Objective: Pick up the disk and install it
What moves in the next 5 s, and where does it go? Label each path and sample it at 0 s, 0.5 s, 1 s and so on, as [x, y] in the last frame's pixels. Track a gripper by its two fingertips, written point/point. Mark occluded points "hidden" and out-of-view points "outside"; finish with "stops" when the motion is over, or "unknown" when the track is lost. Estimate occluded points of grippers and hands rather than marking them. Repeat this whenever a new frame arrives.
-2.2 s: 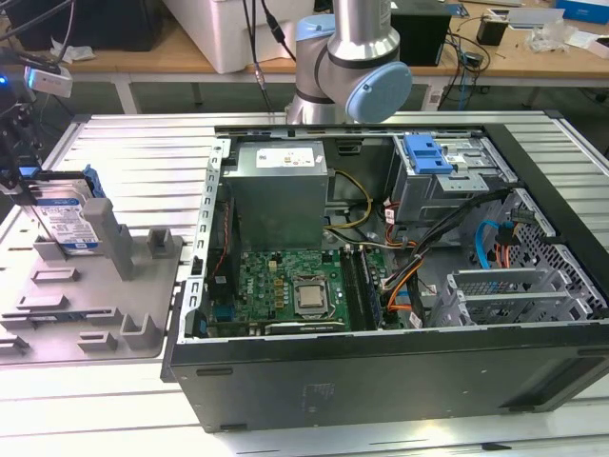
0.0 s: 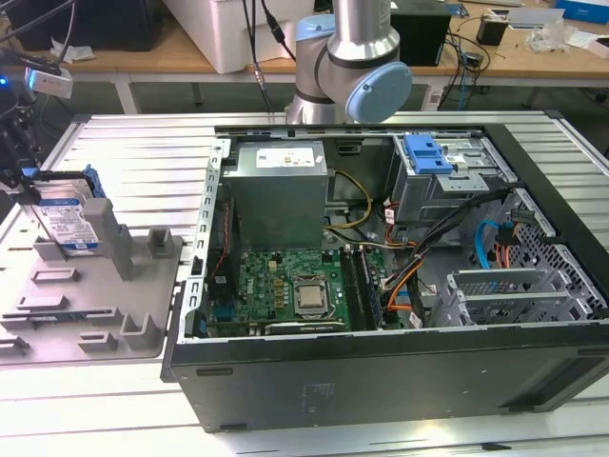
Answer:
hard disk in blue caddy: [69, 214] [69, 214] [69, 214] [69, 214] [68, 212] [66, 209] [63, 204] [59, 199] [56, 194] [53, 189] [51, 184]
gripper: [39, 194]/[31, 208] [39, 194]/[31, 208] [39, 195]/[31, 208] [39, 194]/[31, 207] [38, 192]/[29, 205] [36, 189]/[27, 202] [33, 185]/[24, 198] [28, 177]/[19, 190] [24, 171]/[15, 184] [21, 166]/[11, 179] [17, 161]/[7, 174]

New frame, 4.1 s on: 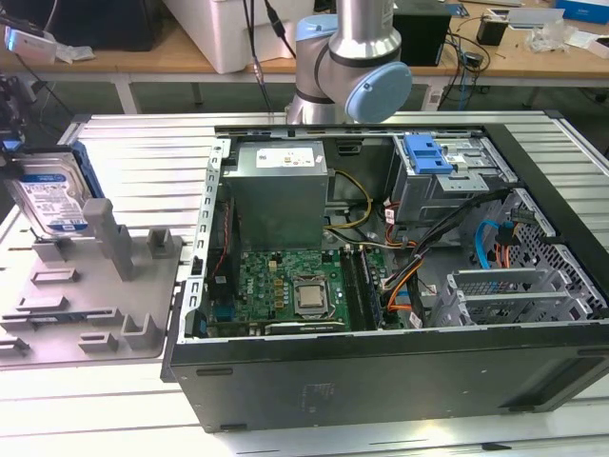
hard disk in blue caddy: [55, 193] [53, 188] [50, 183] [47, 178] [45, 173] [42, 168] [37, 156] [33, 146] [30, 137] [31, 127] [31, 116]
gripper: [23, 170]/[14, 183] [20, 165]/[10, 178] [17, 160]/[7, 173] [12, 153]/[2, 166] [8, 147]/outside [4, 140]/outside outside outside outside outside outside

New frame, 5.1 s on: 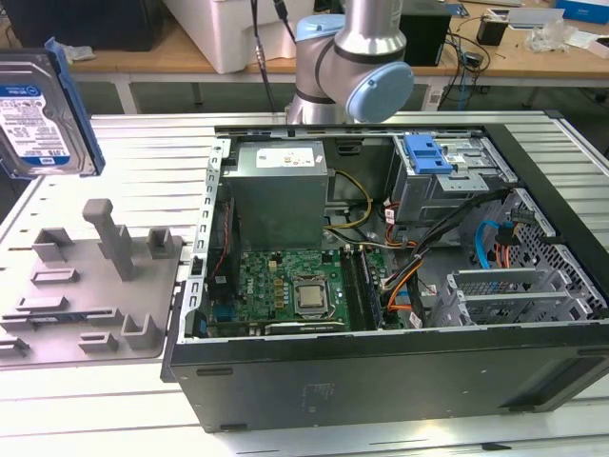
hard disk in blue caddy: [31, 114] [39, 109] [46, 104] [51, 101] [52, 101] [53, 101] [61, 102] [71, 102] [85, 104] [100, 107] [112, 110]
gripper: outside outside [8, 70]/outside [12, 69]/outside [12, 69]/[0, 80] [14, 69]/[1, 80] [21, 68]/[9, 79] [35, 69]/[23, 81] [47, 71]/[35, 82] [63, 73]/[53, 85] [75, 74]/[65, 87]

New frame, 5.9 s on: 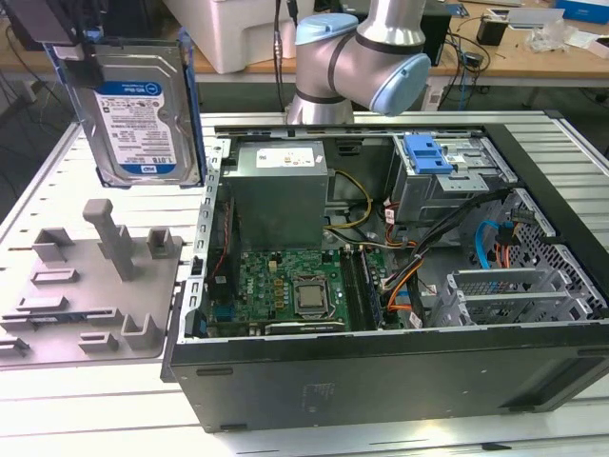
hard disk in blue caddy: [139, 114] [161, 117] [183, 121] [205, 124] [236, 128] [264, 132] [297, 138] [326, 143] [345, 147] [365, 150] [377, 152]
gripper: [105, 79]/[96, 92] [122, 81]/[114, 94] [149, 84]/[143, 98] [175, 87]/[170, 102] [206, 92]/[204, 107] [239, 97]/[238, 112] [266, 101]/[267, 116] [299, 105]/[302, 122] [331, 110]/[336, 127] [347, 111]/[354, 128] [348, 111]/[355, 128]

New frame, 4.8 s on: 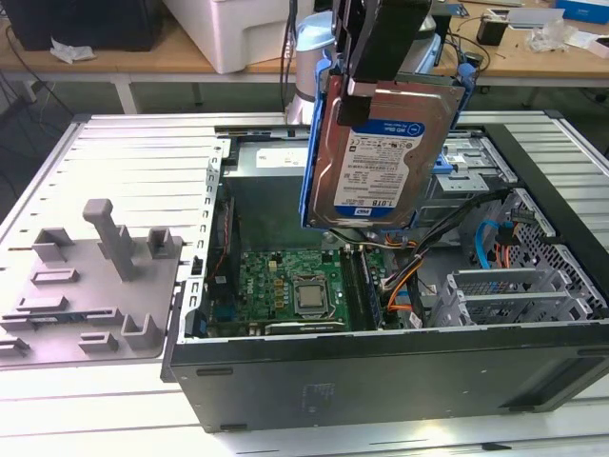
hard disk in blue caddy: [377, 152] [377, 152] [379, 152] [383, 151] [390, 153] [396, 155] [402, 156] [404, 156] stops
gripper: [348, 111]/[354, 128] [349, 111]/[355, 128] [348, 111]/[355, 128] [353, 111]/[360, 128] [362, 112]/[370, 129] [368, 115]/[376, 132] [370, 118]/[378, 137] stops

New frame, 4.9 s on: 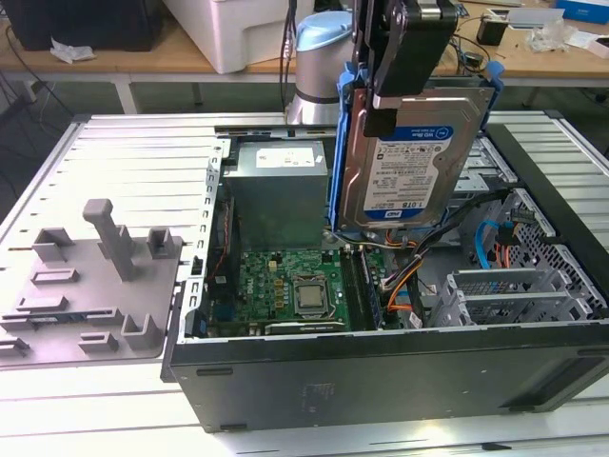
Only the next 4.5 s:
hard disk in blue caddy: [406, 157] [412, 158] [420, 159] [429, 161] [441, 162] [450, 163] [463, 166] [477, 170] [492, 175] [506, 180]
gripper: [373, 118]/[380, 137] [379, 119]/[387, 138] [387, 119]/[395, 139] [396, 120]/[404, 140] [407, 121]/[416, 140] [417, 121]/[426, 141] [431, 122]/[441, 141] [446, 125]/[457, 145] [464, 133]/[476, 154] [485, 138]/[499, 159]

